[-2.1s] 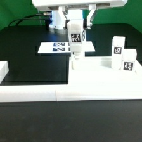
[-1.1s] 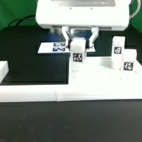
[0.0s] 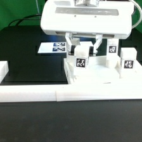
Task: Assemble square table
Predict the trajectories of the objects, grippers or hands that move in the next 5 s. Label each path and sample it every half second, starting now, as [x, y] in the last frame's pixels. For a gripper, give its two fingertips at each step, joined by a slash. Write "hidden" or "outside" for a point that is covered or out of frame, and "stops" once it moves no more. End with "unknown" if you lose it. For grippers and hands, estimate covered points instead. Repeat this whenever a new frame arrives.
white square tabletop: [101, 71] [101, 71] [101, 71] [101, 71] [102, 71] [102, 71] [103, 71] [104, 71] stops
white tagged table leg: [112, 52] [112, 52] [112, 52] [112, 52] [112, 52] [113, 52] [116, 53] [118, 53] stops
white tagged table leg: [128, 63] [128, 63] [128, 63] [128, 63] [128, 63] [129, 63] [129, 65] stops
white tagged table leg: [73, 54] [73, 54] [73, 54] [73, 54] [73, 54] [74, 54] [76, 54] [77, 54] stops
gripper: [76, 53]/[89, 54] [68, 53]/[97, 55] [69, 52]/[98, 54] [68, 45]/[98, 45] [67, 56]/[96, 57] [77, 59]/[89, 61] [78, 59]/[87, 62] [82, 60]/[83, 65] [85, 58]/[88, 65] [77, 57]/[97, 64] [70, 59]/[97, 62]

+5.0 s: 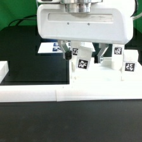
white tagged table leg: [83, 63] [83, 63] [84, 64] [87, 64] [87, 64] [86, 64] [84, 64] [83, 64] [83, 64] [85, 64] [85, 65]
white square tabletop: [105, 71] [106, 71] [107, 71] stops
white tagged table leg: [130, 65] [131, 65] [132, 65] stops
gripper: [70, 59]/[97, 62] [77, 60]/[89, 62] [76, 59]/[80, 63] [82, 58]/[80, 65] [82, 55]/[99, 62] [72, 60]/[100, 63] [73, 63]/[96, 65] [79, 64]/[89, 66] [82, 64]/[82, 68] [86, 64]/[83, 69] [81, 58]/[98, 64]

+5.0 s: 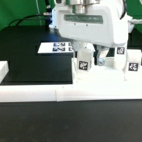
white tagged table leg: [85, 65] [84, 65] [83, 64] [82, 65] [82, 65] [83, 65] [83, 65] [82, 65] [80, 65] [79, 65] [81, 65]
white square tabletop: [108, 71] [108, 71] [108, 71] [108, 71] [108, 71] [108, 71] [108, 71] [108, 71] [106, 71] [104, 71] [106, 71]
white tagged table leg: [133, 65] [133, 65] [133, 65] [133, 65] [133, 65] [133, 65] [133, 65] [133, 65] [131, 65] [128, 65] [131, 65]
gripper: [81, 58]/[98, 64] [71, 63]/[98, 65] [79, 64]/[90, 65] [80, 63]/[85, 66] [82, 63]/[79, 67] [82, 62]/[84, 68] [76, 62]/[94, 66] [73, 65]/[94, 67] [76, 65]/[83, 67] [80, 63]/[80, 68] [80, 62]/[84, 71]

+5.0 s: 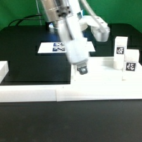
white tagged table leg: [81, 65] [81, 65] [81, 65] [78, 65] [78, 66] [78, 66] [78, 66] [78, 66] [78, 66] [79, 66] [80, 67]
white square tabletop: [106, 71] [106, 71] [106, 71] [105, 71] [104, 71] [103, 72] [103, 72] [103, 72] [103, 72] [105, 71] [106, 71]
white tagged table leg: [120, 53] [120, 53] [120, 53] [120, 53] [117, 53] [116, 53] [116, 53] [116, 53] [116, 53] [118, 53] [119, 53]
white tagged table leg: [131, 65] [131, 65] [130, 65] [130, 65] [128, 65] [128, 65] [128, 65] [128, 65] [128, 65] [130, 65] [131, 65]
white tagged table leg: [80, 54] [80, 54] [80, 54] hidden hidden hidden [76, 54] [76, 54] [76, 54] [78, 54] hidden
gripper: [80, 62]/[84, 71] [73, 63]/[87, 70] [67, 67]/[94, 67] [74, 67]/[85, 68] [76, 68]/[81, 72] [79, 68]/[78, 72] [72, 65]/[84, 72] [68, 66]/[93, 69] [70, 67]/[93, 68] [76, 67]/[87, 68] [79, 67]/[85, 70]

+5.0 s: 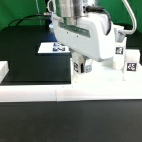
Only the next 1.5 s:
white tagged table leg: [119, 53] [121, 50] [121, 49] [120, 52]
gripper: [79, 67]/[85, 70] [86, 66]/[84, 72] [86, 66]/[82, 71] [91, 53]/[84, 64]

